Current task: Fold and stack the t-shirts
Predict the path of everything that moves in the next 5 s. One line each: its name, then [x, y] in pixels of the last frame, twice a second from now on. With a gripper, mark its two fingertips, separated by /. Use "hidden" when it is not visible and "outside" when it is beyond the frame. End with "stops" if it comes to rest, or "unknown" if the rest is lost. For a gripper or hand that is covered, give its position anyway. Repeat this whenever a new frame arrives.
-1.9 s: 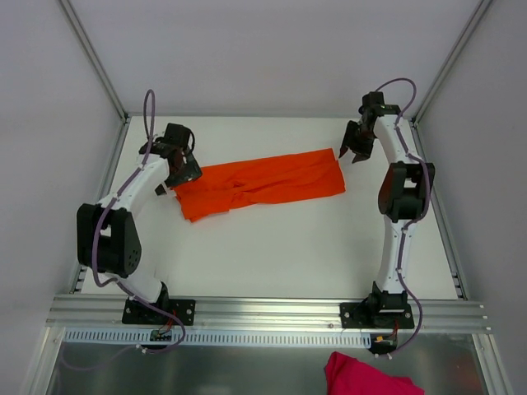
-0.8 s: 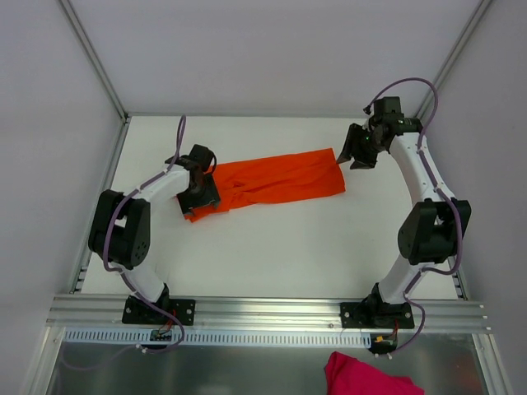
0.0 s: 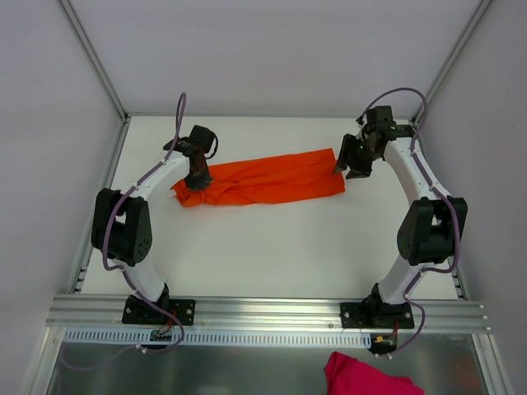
left gripper: [196, 190]/[200, 189] [193, 194]/[197, 193] [190, 200]/[199, 199] [190, 196]/[199, 194] [192, 194]/[198, 193] [182, 195]/[203, 191] [186, 193]/[198, 191] [188, 179]/[193, 179] [188, 165]/[194, 164] [192, 154]/[211, 152] [174, 192]/[205, 185]
right gripper: [333, 173]/[346, 179] [333, 176]/[346, 182] [333, 177]/[346, 182] [333, 177]/[346, 182] [332, 177]/[345, 182] [332, 178]/[345, 182] [332, 178]/[345, 182] [333, 179]/[345, 184] [332, 183]/[344, 188] [330, 192]/[342, 195] [329, 194]/[341, 197]

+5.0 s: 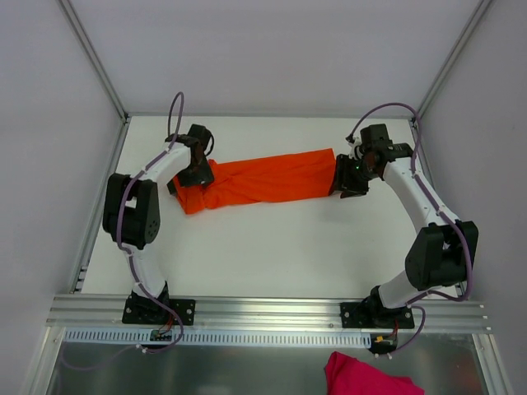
orange t-shirt: [258, 180] [258, 180] [258, 181] [259, 181] [253, 185] [250, 187] [249, 189] [248, 190] [244, 196] [239, 202] [235, 208]
left gripper: [173, 194]/[204, 187] [180, 206]/[214, 197] [187, 205]/[207, 200] [193, 204]/[199, 203] [187, 209]/[192, 209] [184, 212]/[189, 211] [184, 213]/[189, 212] [186, 214]/[190, 213] [179, 223]/[184, 222] [173, 232]/[178, 231] [163, 234]/[179, 234]
right gripper: [329, 194]/[341, 197] [322, 196]/[334, 199] [322, 195]/[333, 198] [321, 195]/[333, 198] [306, 188]/[313, 188] [313, 184]/[317, 183] [310, 187]/[313, 187] [300, 194]/[303, 193] [303, 195]/[307, 195] [307, 197]/[310, 196] [309, 191]/[312, 189]

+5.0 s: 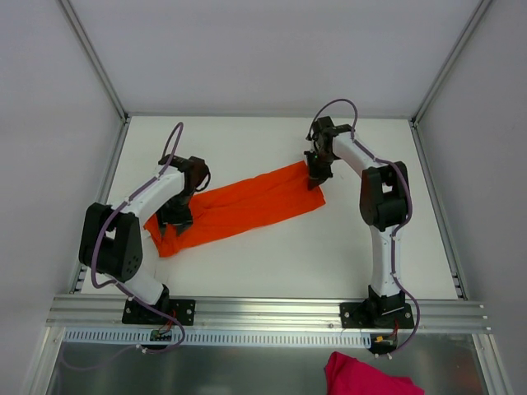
orange t-shirt: [235, 208] [234, 208] [237, 208] [263, 207] [268, 207] [270, 205] [284, 200] [292, 196] stops
left gripper: [161, 235]/[179, 235] [177, 206]/[201, 203] [175, 188]/[204, 180] [161, 184]/[190, 174] [162, 201]/[190, 191] [169, 219]/[197, 209] [189, 232]/[211, 225] [204, 240]/[221, 237] [217, 231]/[232, 229] [224, 225]/[239, 224] [223, 231]/[233, 230]
right gripper: [309, 190]/[312, 188] [294, 186]/[297, 186] [294, 199]/[297, 198] [326, 198]/[329, 197] [314, 190]/[318, 189] [289, 189]/[292, 189] [298, 190]/[301, 189] [303, 190]/[307, 189] stops

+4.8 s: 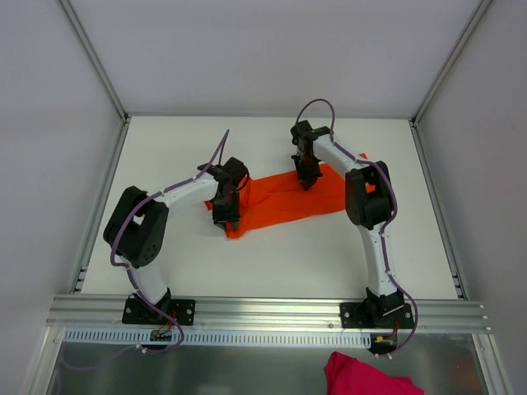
left gripper: [225, 230]/[236, 229] [221, 233]/[226, 232] [198, 232]/[210, 232] [222, 225]/[235, 224] [242, 219]/[256, 219] [226, 227]/[239, 228] [217, 231]/[230, 233] [218, 225]/[237, 227] [223, 223]/[239, 225] [224, 231]/[229, 233] [220, 221]/[225, 222]
right gripper: [305, 190]/[308, 189] [306, 191]/[309, 190] [309, 190]/[312, 189] [311, 190]/[314, 189] [312, 189]/[315, 188] stops

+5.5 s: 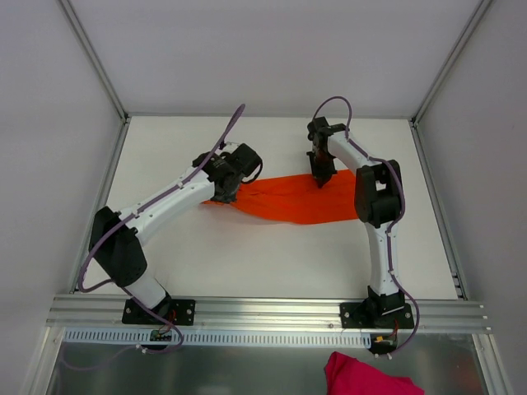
left gripper: [221, 202]/[226, 202] [213, 213]/[218, 214] [220, 205]/[232, 210] [208, 204]/[233, 211] [200, 212]/[229, 218] [199, 220]/[227, 225] [200, 225]/[226, 230] [201, 227]/[225, 232] [198, 228]/[211, 232] [194, 229]/[197, 232] [193, 227]/[212, 230]
right gripper: [319, 188]/[322, 187] [311, 187]/[314, 186] [304, 189]/[307, 188] [302, 190]/[305, 190] [300, 191]/[304, 190] [299, 192]/[302, 191] [301, 191]/[304, 190] [306, 189]/[310, 189] [302, 192]/[305, 191] stops

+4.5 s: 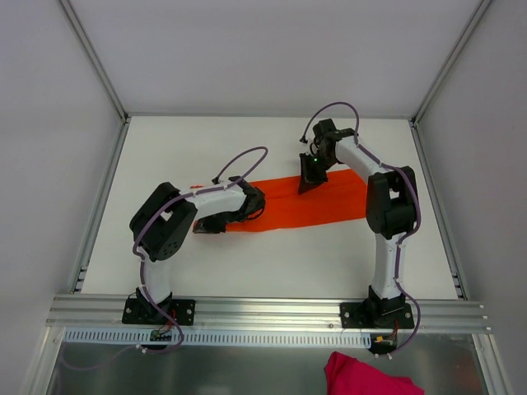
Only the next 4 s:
left gripper: [194, 230]/[197, 233] [192, 227]/[213, 230] [205, 222]/[229, 227] [205, 224]/[226, 230] [184, 242]/[208, 245] [176, 255]/[203, 257] [181, 259]/[211, 262] [183, 250]/[212, 248] [179, 237]/[205, 233]
right gripper: [298, 194]/[301, 193] [301, 194]/[304, 193] [303, 193]/[307, 193] [305, 193]/[308, 192] [305, 193]/[308, 192] [305, 193]/[308, 192] [305, 193]/[308, 192] [305, 195]/[309, 194] [309, 189]/[312, 188]

